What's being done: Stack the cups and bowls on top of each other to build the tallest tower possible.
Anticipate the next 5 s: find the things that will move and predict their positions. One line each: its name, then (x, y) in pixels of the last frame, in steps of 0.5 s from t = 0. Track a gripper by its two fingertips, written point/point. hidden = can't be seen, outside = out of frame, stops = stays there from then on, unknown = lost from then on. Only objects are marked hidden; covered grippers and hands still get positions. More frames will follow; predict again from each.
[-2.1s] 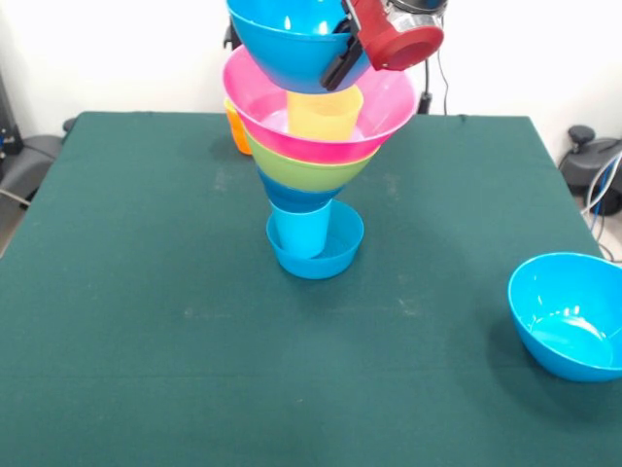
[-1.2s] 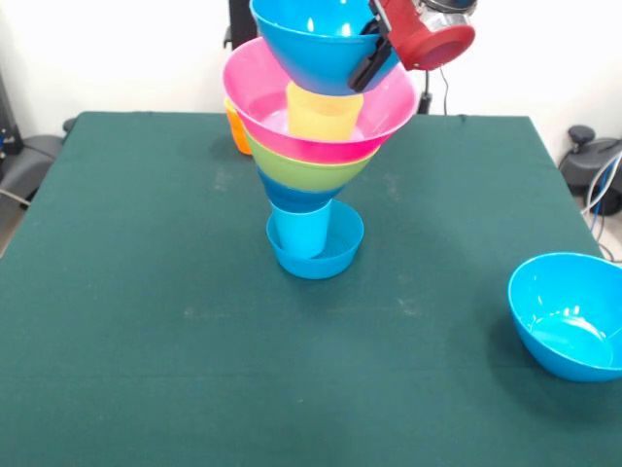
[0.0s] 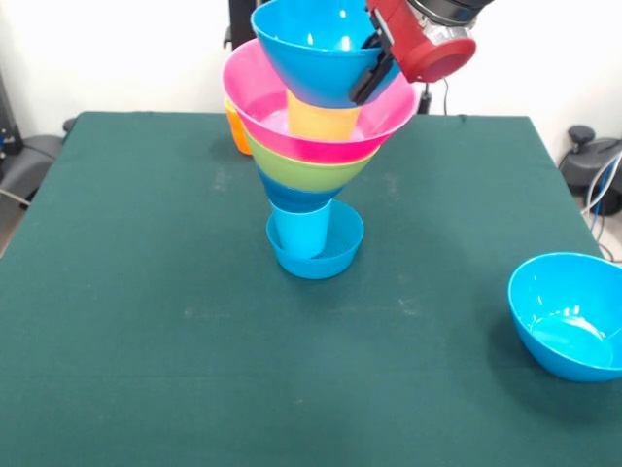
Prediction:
large blue bowl: (330, 50) (338, 52) (343, 49) (335, 43) (332, 40) (324, 42) (316, 41) (316, 41) (316, 41) (318, 41) (322, 43)
gripper: (351, 96)/(351, 96) (365, 97)/(365, 97) (362, 93)/(362, 93) (350, 87)/(350, 87) (344, 83)/(344, 83) (333, 87)/(333, 87) (329, 86)/(329, 86) (329, 86)/(329, 86) (329, 86)/(329, 86) (334, 87)/(334, 87) (338, 88)/(338, 88)

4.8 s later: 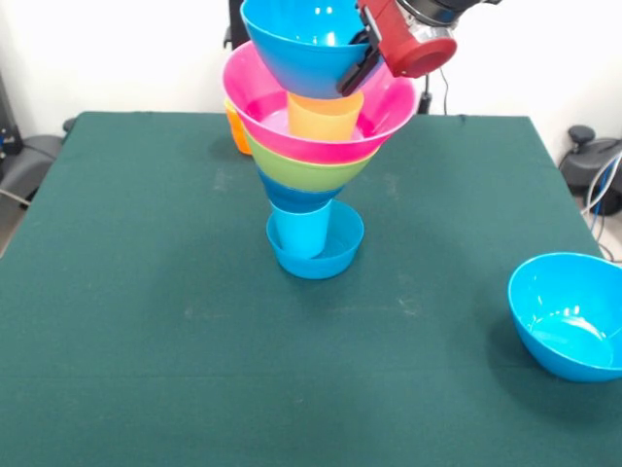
gripper: (337, 87)/(337, 87) (338, 88)/(338, 88) (342, 104)/(326, 68) (338, 101)/(322, 65) (336, 91)/(321, 55) (321, 68)/(306, 31) (301, 30)/outside outside outside (475, 22)/outside (605, 51)/(539, 19)

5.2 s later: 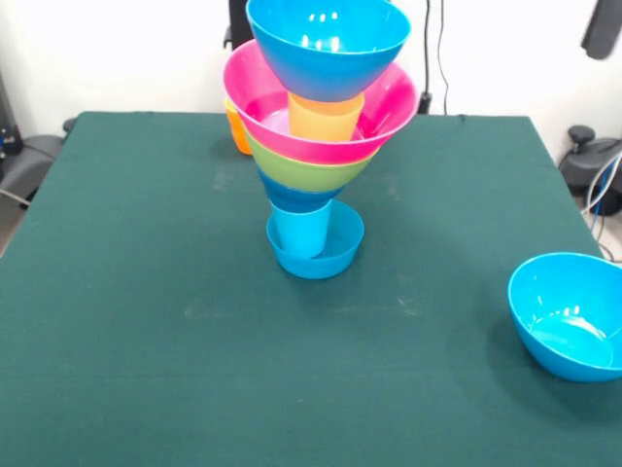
gripper: outside/(618, 61) outside/(617, 109) (614, 179)/(539, 147) (531, 187)/(473, 153) (525, 224)/(473, 190) (537, 248)/(487, 213) (531, 255)/(482, 220) (521, 271)/(475, 235) (499, 307)/(459, 270) (483, 307)/(447, 270) (498, 241)/(463, 203)

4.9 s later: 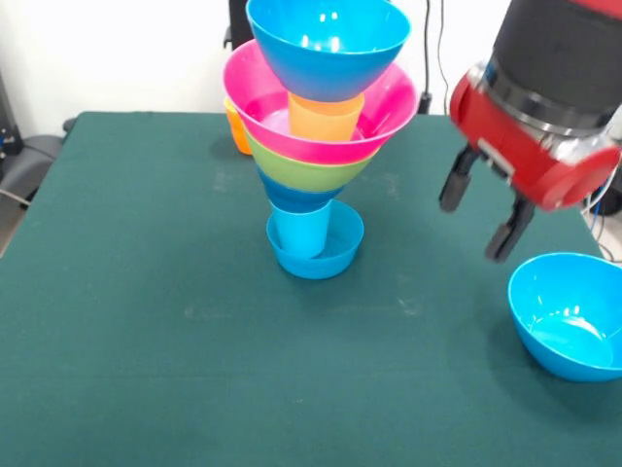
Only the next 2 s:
gripper: (487, 254)/(453, 216) (612, 182)/(561, 145) outside outside outside

